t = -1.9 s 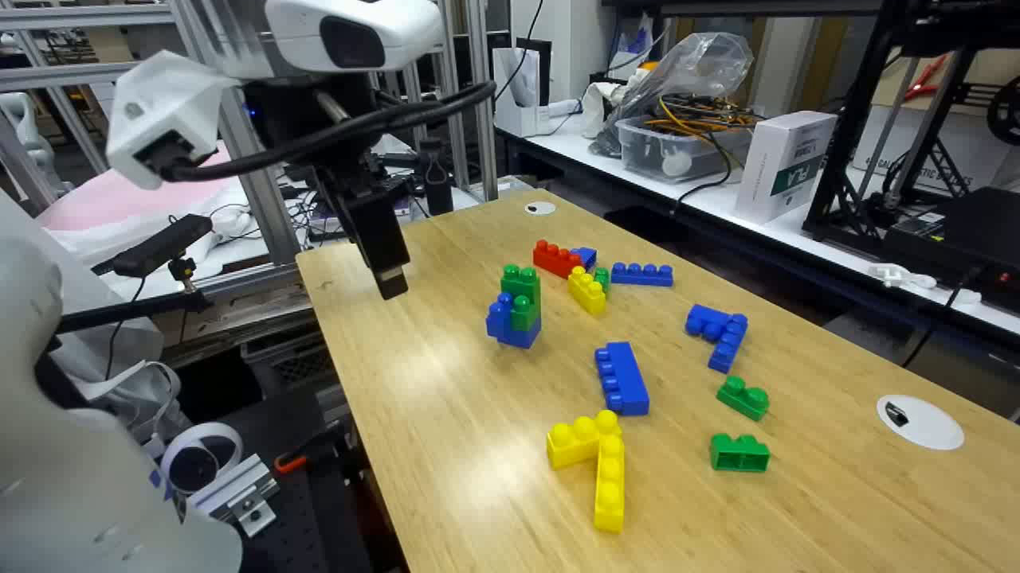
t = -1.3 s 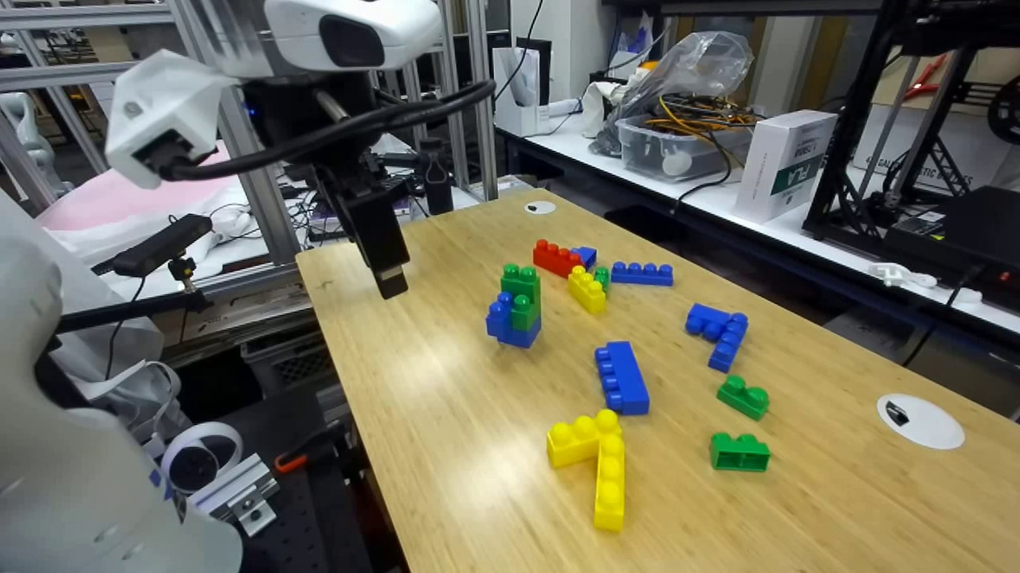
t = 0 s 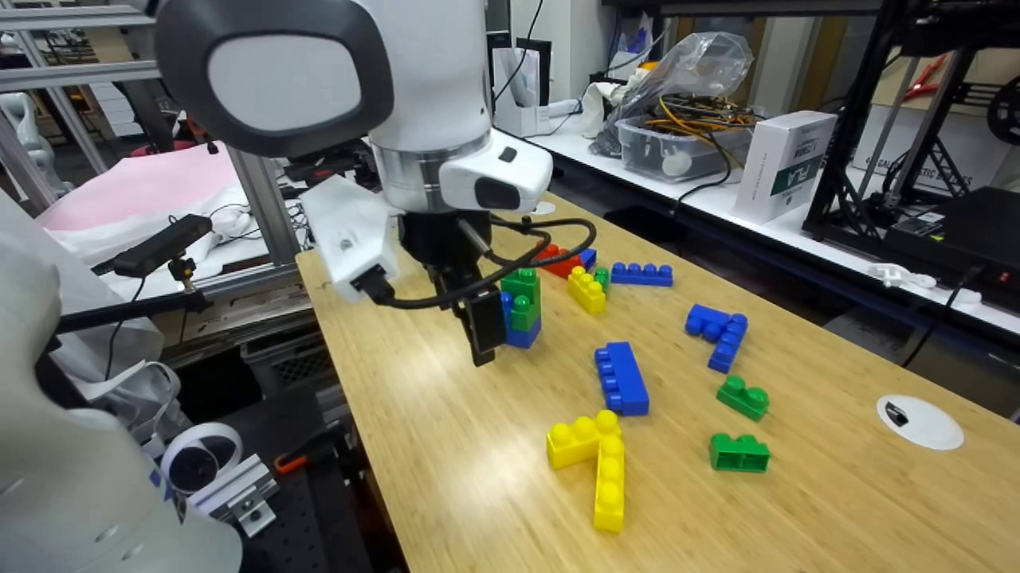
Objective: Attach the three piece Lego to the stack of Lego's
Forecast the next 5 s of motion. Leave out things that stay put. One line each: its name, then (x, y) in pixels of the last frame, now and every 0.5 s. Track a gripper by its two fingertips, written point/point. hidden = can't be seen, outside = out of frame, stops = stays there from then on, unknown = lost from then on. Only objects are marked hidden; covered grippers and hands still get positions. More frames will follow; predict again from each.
gripper: (486, 357)/(451, 308) (523, 396)/(487, 347) (544, 425)/(507, 375) (557, 448)/(520, 397) (570, 450)/(534, 399) (570, 450)/(534, 399) (567, 449)/(535, 396) (563, 455)/(535, 399) (556, 476)/(531, 420) (561, 474)/(536, 422) (555, 464)/(543, 439)

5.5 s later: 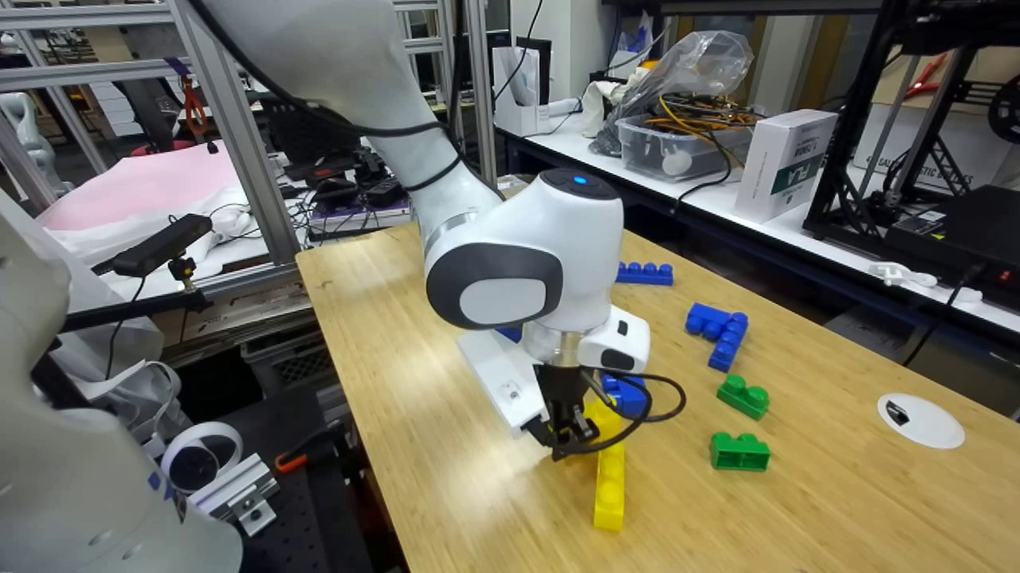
yellow three-stud Lego brick: (588, 425) (570, 335) (535, 277) (558, 270) (576, 275) (563, 279) (543, 277) (531, 279) (530, 278) (525, 276) (520, 274)
gripper: (560, 456)/(546, 437) (558, 373)/(538, 362) (537, 304)/(510, 301) (572, 288)/(543, 292) (607, 286)/(583, 294) (597, 282)/(581, 291) (581, 286)/(571, 296) (568, 288)/(559, 298) (568, 288)/(559, 298) (559, 275)/(552, 284) (556, 278)/(549, 288)

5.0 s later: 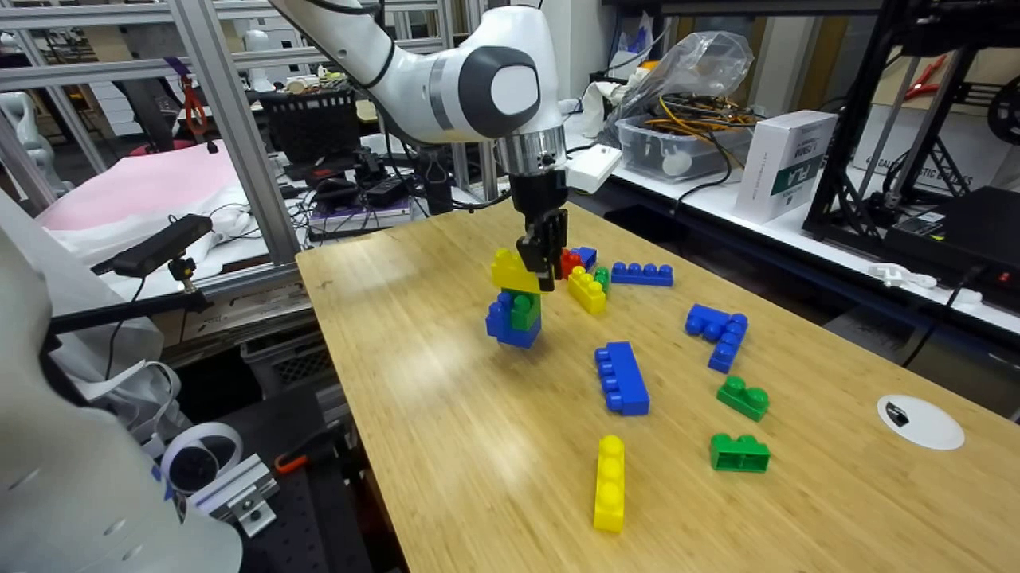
gripper: (556, 278)/(549, 288) (554, 282)/(548, 293) (554, 285)/(547, 296) (556, 279)/(550, 290) (551, 280)/(544, 292) (538, 275)/(531, 286) (537, 280)/(531, 291) (543, 279)/(537, 291) (553, 285)/(548, 297) (554, 291)/(549, 302) (549, 300)/(544, 311)

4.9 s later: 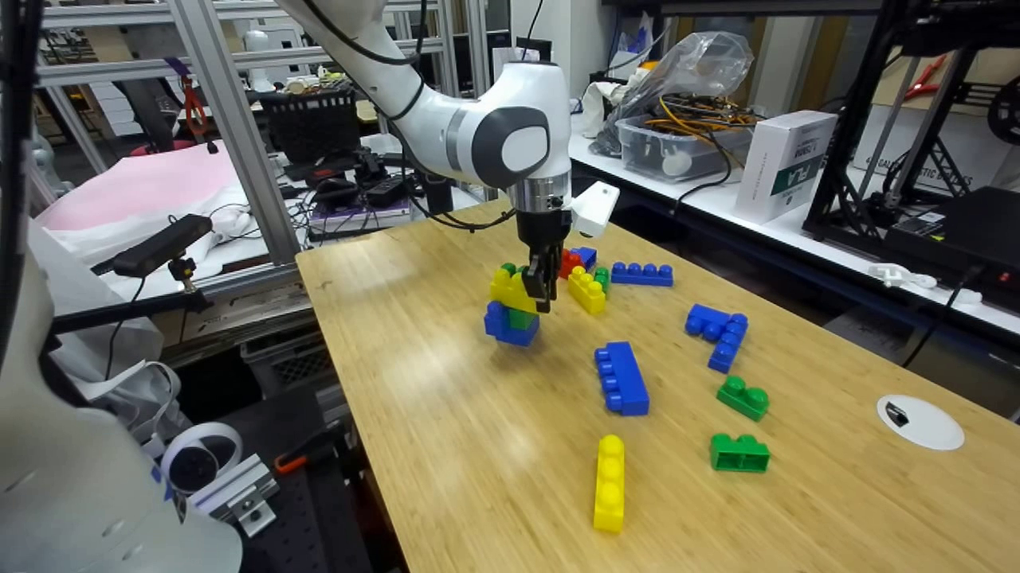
gripper: (550, 298)/(545, 309) (549, 299)/(544, 310) (549, 297)/(543, 312) (554, 274)/(543, 302) (550, 227)/(538, 254) (518, 219)/(511, 233) (509, 251)/(509, 251) (506, 260)/(506, 261) stops

